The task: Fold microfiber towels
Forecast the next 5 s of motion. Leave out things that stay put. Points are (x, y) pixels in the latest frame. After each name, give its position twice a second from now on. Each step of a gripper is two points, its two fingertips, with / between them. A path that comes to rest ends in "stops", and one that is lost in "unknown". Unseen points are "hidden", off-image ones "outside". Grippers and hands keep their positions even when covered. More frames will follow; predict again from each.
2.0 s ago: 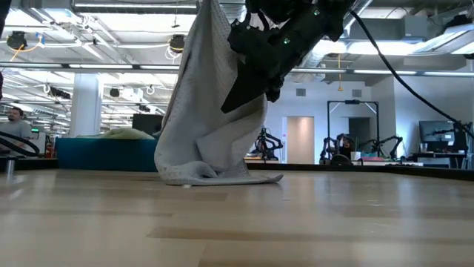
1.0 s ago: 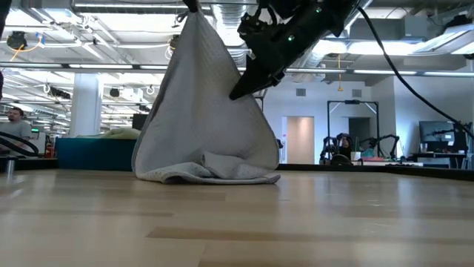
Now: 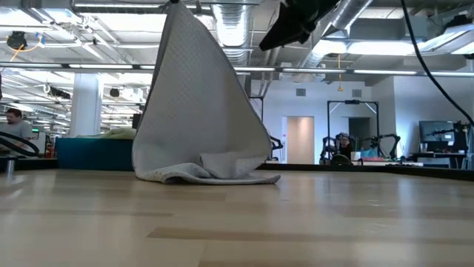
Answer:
gray microfiber towel: (198, 116) (201, 108) (199, 105) (202, 101) (201, 89) (199, 79) (198, 80) (194, 78) (205, 84) (236, 99) (257, 99)
robot's left gripper: (175, 2)/(175, 2) outside outside outside outside outside outside outside outside outside (191, 22)/(191, 22)
robot's right gripper: (260, 49)/(260, 50) (250, 64)/(251, 65) (233, 65)/(236, 66) (232, 64)/(237, 68) (236, 73)/(244, 76) (245, 85)/(252, 86) (242, 82)/(246, 84) (235, 111)/(235, 111) (255, 77)/(255, 77) (299, 48)/(299, 48) (318, 38)/(318, 38)

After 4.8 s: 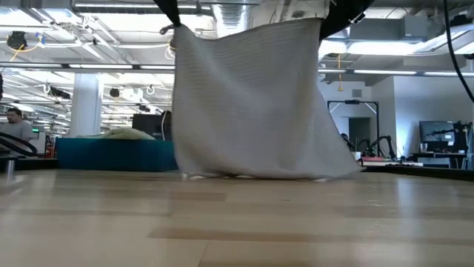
gray microfiber towel: (253, 106) (263, 89) (275, 119) (279, 146) (282, 155) (283, 160) (285, 164) (288, 167) (290, 171) stops
robot's left gripper: (177, 25)/(177, 25) (208, 5)/(208, 5) (189, 46)/(189, 46) (156, 82)/(156, 82) (154, 108)/(154, 108) (187, 123)/(187, 123) (194, 138)/(194, 138) (210, 140)/(210, 140) (208, 139)/(213, 141) (208, 142)/(216, 143) (211, 139)/(218, 140)
robot's right gripper: (313, 41)/(313, 41) (322, 23)/(322, 23) (353, 63)/(353, 64) (405, 109)/(404, 109) (422, 151)/(421, 151) (395, 144)/(395, 144) (376, 140)/(376, 140) (374, 142)/(374, 141) (372, 146)/(375, 141) (374, 152)/(379, 142) (385, 142)/(378, 132)

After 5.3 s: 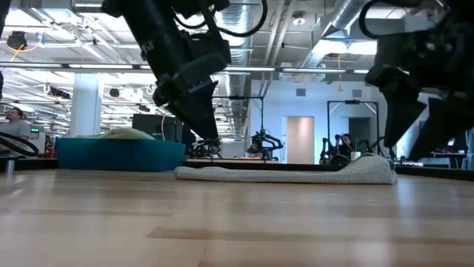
gray microfiber towel: (288, 174) (289, 174) (291, 174) (290, 173) (276, 165) (246, 155) (236, 153) (232, 164) (229, 169) stops
robot's left gripper: (210, 137)/(216, 137) (207, 132)/(214, 132) (207, 132)/(214, 132) (205, 131)/(213, 130) (197, 126)/(204, 124) (194, 84)/(201, 75) (195, 76)/(202, 66) (194, 76)/(202, 67) (196, 76)/(204, 68) (226, 125)/(232, 128) (228, 157)/(234, 163)
robot's right gripper: (409, 157)/(384, 144) (395, 187)/(374, 168) (392, 182)/(383, 167) (376, 173)/(375, 171) (290, 138)/(290, 137) (244, 115)/(244, 114) (236, 108)/(236, 108) (237, 110)/(235, 106) (241, 104)/(238, 97) (284, 64)/(276, 65) (295, 60)/(283, 61)

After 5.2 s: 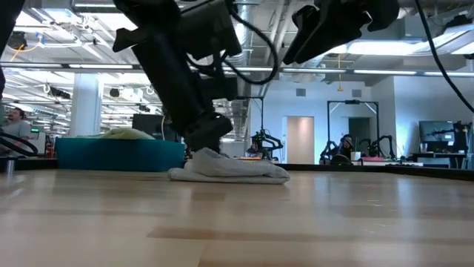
gray microfiber towel: (227, 170) (216, 171) (216, 171) (216, 171) (215, 170) (214, 168) (208, 167) (200, 166) (183, 166) (174, 166) (173, 167)
robot's left gripper: (215, 155)/(221, 161) (185, 154)/(192, 161) (210, 133)/(217, 138) (213, 154)/(219, 159) (183, 162)/(188, 168) (220, 130)/(226, 133) (242, 162)/(244, 168) (215, 163)/(219, 170) (179, 161)/(186, 168) (138, 151)/(145, 159) (129, 118)/(138, 124)

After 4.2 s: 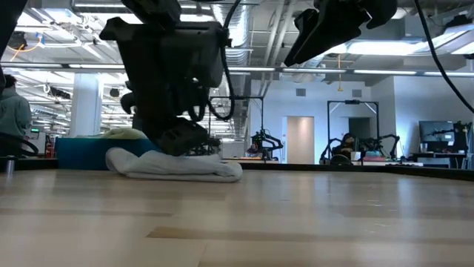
gray microfiber towel: (174, 166) (174, 167) (173, 167) (183, 167) (193, 168) (206, 169) stops
robot's left gripper: (170, 154)/(178, 162) (140, 141)/(148, 149) (104, 129)/(114, 136) (88, 165)/(98, 172) (147, 159)/(156, 165) (188, 140)/(195, 145) (197, 157)/(204, 162) (193, 126)/(194, 133) (159, 138)/(159, 145) (158, 138)/(158, 145) (161, 142)/(159, 150)
robot's right gripper: (296, 61)/(285, 64) (296, 62)/(285, 65) (294, 64)/(284, 67) (294, 64)/(284, 66) (294, 64)/(284, 66) (291, 61)/(282, 64) (290, 61)/(281, 63) (298, 75)/(284, 75) (265, 149)/(249, 134) (259, 184)/(245, 162) (252, 183)/(245, 171)

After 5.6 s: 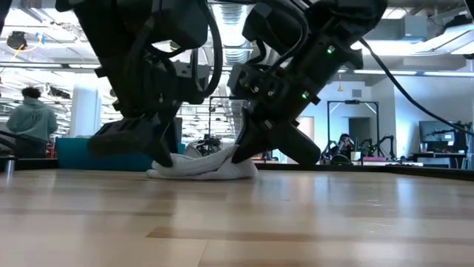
gray microfiber towel: (204, 166) (205, 161) (208, 154) (201, 134) (179, 132) (171, 128) (163, 124) (156, 120) (156, 121) (156, 124) (156, 130)
robot's left gripper: (176, 151)/(171, 163) (188, 159)/(183, 170) (167, 124)/(165, 133) (146, 74)/(147, 77) (138, 69)/(140, 72) (130, 49)/(134, 50) (130, 41)/(133, 42) stops
robot's right gripper: (234, 162)/(234, 161) (224, 146)/(223, 145) (233, 136)/(233, 135) (215, 101)/(215, 100) (188, 95)/(188, 94) (164, 87)/(164, 85) (153, 76)/(153, 74) (142, 73)/(142, 71) (140, 71)/(141, 68) (137, 72)/(140, 65) (132, 78)/(134, 66)

